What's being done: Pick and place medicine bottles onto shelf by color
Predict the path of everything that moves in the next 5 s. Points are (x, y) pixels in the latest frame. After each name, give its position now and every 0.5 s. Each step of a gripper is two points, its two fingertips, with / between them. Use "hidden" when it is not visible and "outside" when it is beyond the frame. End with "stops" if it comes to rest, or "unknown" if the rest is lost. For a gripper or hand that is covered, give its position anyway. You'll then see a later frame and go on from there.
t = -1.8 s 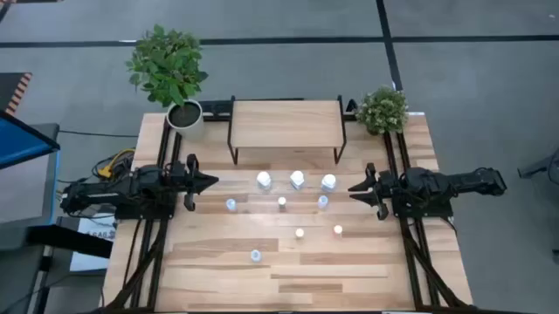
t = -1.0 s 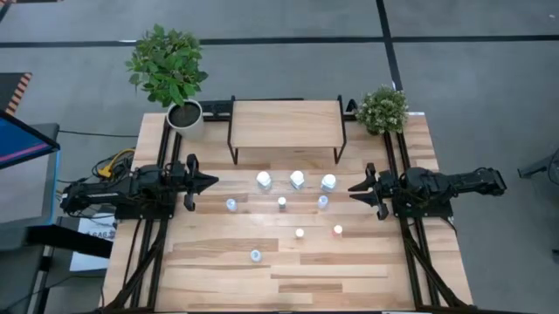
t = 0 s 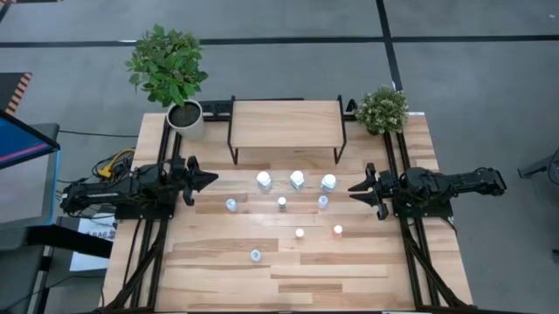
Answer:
robot's left gripper: (219, 177)/(219, 177) (219, 173)/(219, 173) (217, 175)/(217, 175) (234, 178)/(234, 178) (240, 179)/(240, 179) (241, 183)/(241, 183) (241, 183)/(241, 183) (241, 182)/(242, 187) (240, 175)/(243, 187) stops
robot's right gripper: (350, 196)/(348, 190) (351, 193)/(349, 187) (366, 179)/(362, 175) (356, 181)/(353, 176) (344, 185)/(345, 180) (334, 198)/(335, 195) (324, 205)/(326, 201) (324, 210)/(329, 198) (322, 204)/(329, 193) stops

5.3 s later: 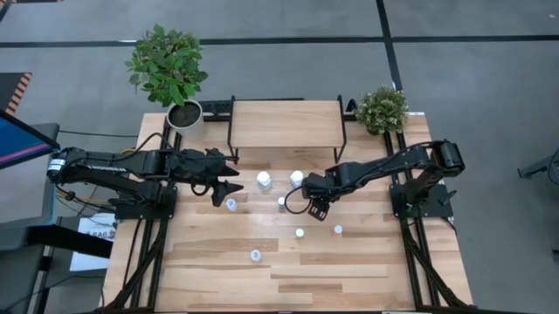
pale blue medicine bottle: hidden hidden hidden hidden hidden hidden (300, 160) hidden hidden hidden (295, 117)
robot's right gripper: (317, 204)/(324, 193) (321, 205)/(327, 195) (321, 204)/(325, 198) (320, 208)/(328, 197) (322, 210)/(329, 198) (323, 209)/(325, 205) (303, 164)/(305, 159) (295, 118)/(298, 113) (299, 115)/(301, 110) stops

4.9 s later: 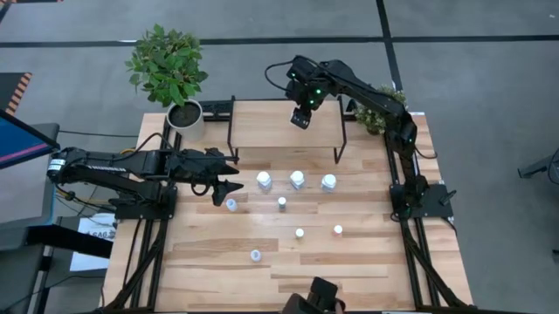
robot's left gripper: (240, 173)/(243, 185) (240, 175)/(243, 188) (226, 196)/(226, 212) (229, 199)/(229, 213) (234, 199)/(234, 213) (236, 197)/(235, 212) (238, 197)/(235, 211) (236, 199)/(234, 211) (236, 201)/(235, 208) (213, 196)/(213, 202) (189, 204)/(187, 210)
robot's right gripper: (296, 119)/(301, 109) (316, 125)/(322, 116) (354, 169)/(359, 160) (360, 183)/(366, 174) stops

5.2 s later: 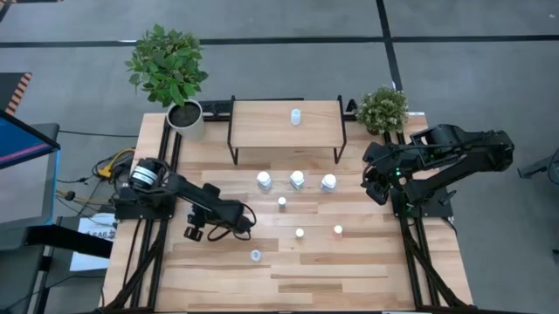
robot's left gripper: (192, 208)/(189, 214) (193, 208)/(190, 214) (202, 208)/(197, 221) (207, 203)/(205, 216) (191, 212)/(198, 220) (188, 218)/(195, 226) (183, 223)/(191, 229) (183, 223)/(192, 228) (185, 212)/(193, 219) (183, 206)/(195, 217) (190, 207)/(199, 219)

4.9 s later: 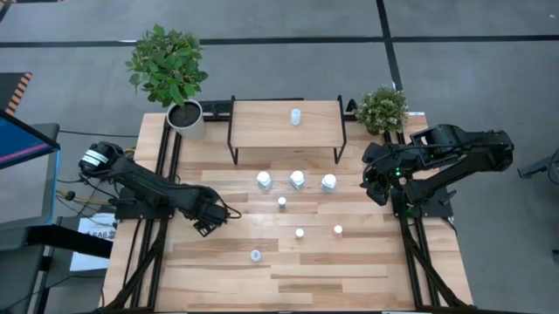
robot's left gripper: (191, 208)/(199, 220) (184, 213)/(192, 224) (192, 215)/(199, 224) (194, 215)/(198, 220) (206, 196)/(208, 202) (249, 178)/(250, 185) (247, 190)/(248, 196) (230, 206)/(231, 213) (227, 211)/(228, 217) stops
robot's right gripper: (360, 187)/(363, 178) (360, 188)/(364, 179) (360, 189)/(364, 180) (360, 189)/(364, 180) (360, 189)/(364, 180) (356, 191)/(360, 182) (353, 200)/(355, 189) (353, 205)/(354, 194) stops

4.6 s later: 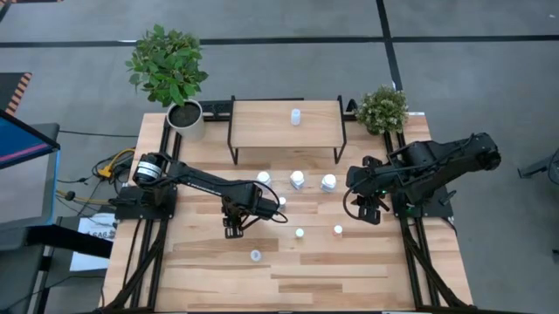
pale blue medicine bottle: hidden hidden hidden hidden hidden hidden hidden hidden hidden (264, 184) (278, 177)
robot's left gripper: (227, 210)/(227, 219) (228, 210)/(229, 218) (233, 211)/(234, 219) (230, 211)/(231, 219) (229, 215)/(229, 217) (228, 214)/(228, 220) (232, 209)/(234, 224) (232, 208)/(234, 222) (230, 213)/(231, 219) (262, 185)/(264, 192) (273, 173)/(274, 181)
robot's right gripper: (352, 205)/(353, 194) (352, 205)/(353, 194) (352, 205)/(353, 194) (352, 206)/(353, 195) (352, 206)/(354, 195) (352, 206)/(354, 195) (352, 206)/(354, 195) (352, 206)/(354, 196) (352, 206)/(354, 196) (341, 210)/(339, 198) (307, 202)/(305, 189)

